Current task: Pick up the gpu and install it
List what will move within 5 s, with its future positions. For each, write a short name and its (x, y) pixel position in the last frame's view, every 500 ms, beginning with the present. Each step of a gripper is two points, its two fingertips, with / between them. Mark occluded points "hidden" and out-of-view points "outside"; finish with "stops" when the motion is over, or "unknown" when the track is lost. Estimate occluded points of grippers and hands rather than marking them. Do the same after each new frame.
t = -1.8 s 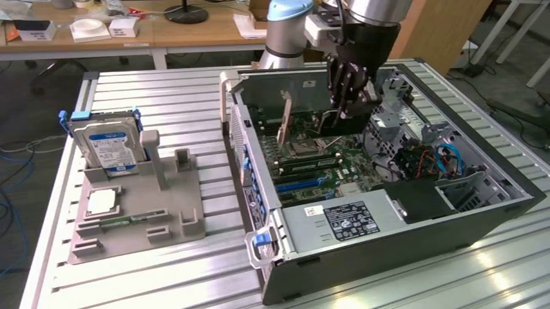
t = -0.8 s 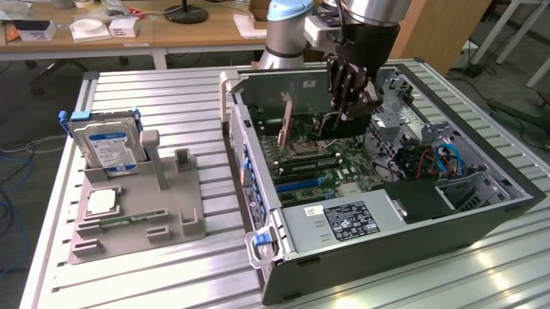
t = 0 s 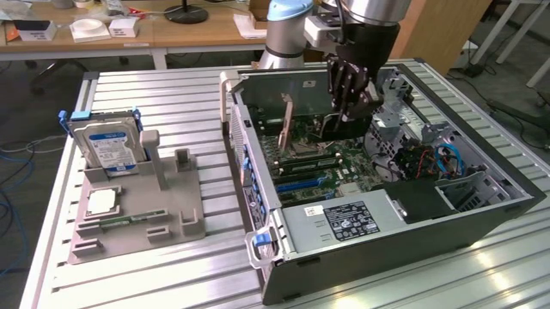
graphics card with metal bracket: (326, 126) (326, 126) (326, 127) (326, 126) (324, 124) (323, 123) (321, 121) (320, 121) (319, 121) (316, 121) (311, 122)
gripper: (335, 124)/(339, 130) (335, 124)/(339, 130) (337, 127)/(341, 133) (334, 123)/(338, 129) (332, 120)/(336, 126) (332, 120)/(336, 126) (332, 120)/(336, 126) (332, 120)/(336, 126) (331, 120)/(335, 126) (328, 120)/(331, 127) (323, 121)/(326, 127)

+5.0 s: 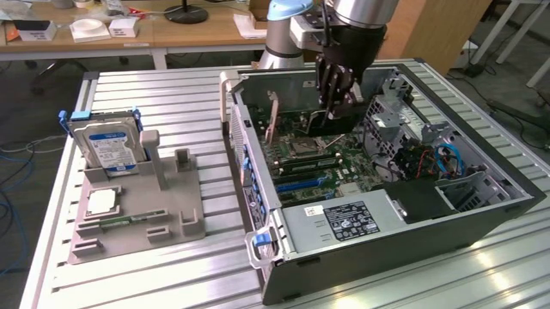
graphics card with metal bracket: (311, 122) (308, 122) (306, 123) (306, 123) (306, 123) (307, 124) (307, 125) (308, 127) (308, 129) stops
gripper: (323, 121)/(326, 127) (318, 122)/(322, 128) (318, 122)/(321, 128) (317, 122)/(321, 128) (317, 122)/(321, 129) (318, 124)/(322, 130) (319, 125)/(322, 132) (319, 126)/(322, 133) (318, 128)/(322, 135) stops

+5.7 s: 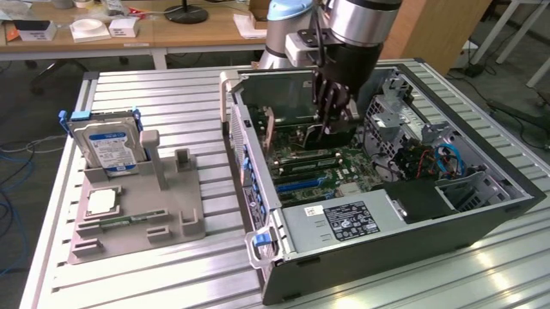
graphics card with metal bracket: (308, 136) (308, 138) (308, 142) (308, 145) (308, 148) (307, 151) (305, 154) (305, 157) (304, 159) (303, 162) (302, 163)
gripper: (319, 135)/(323, 141) (319, 137)/(323, 144) (318, 141)/(322, 147) (318, 144)/(321, 151) (317, 147)/(321, 154) (317, 151)/(320, 157) (316, 154)/(319, 160) (315, 157)/(318, 164) (314, 160)/(317, 167) (313, 163)/(316, 170) (312, 166)/(315, 173)

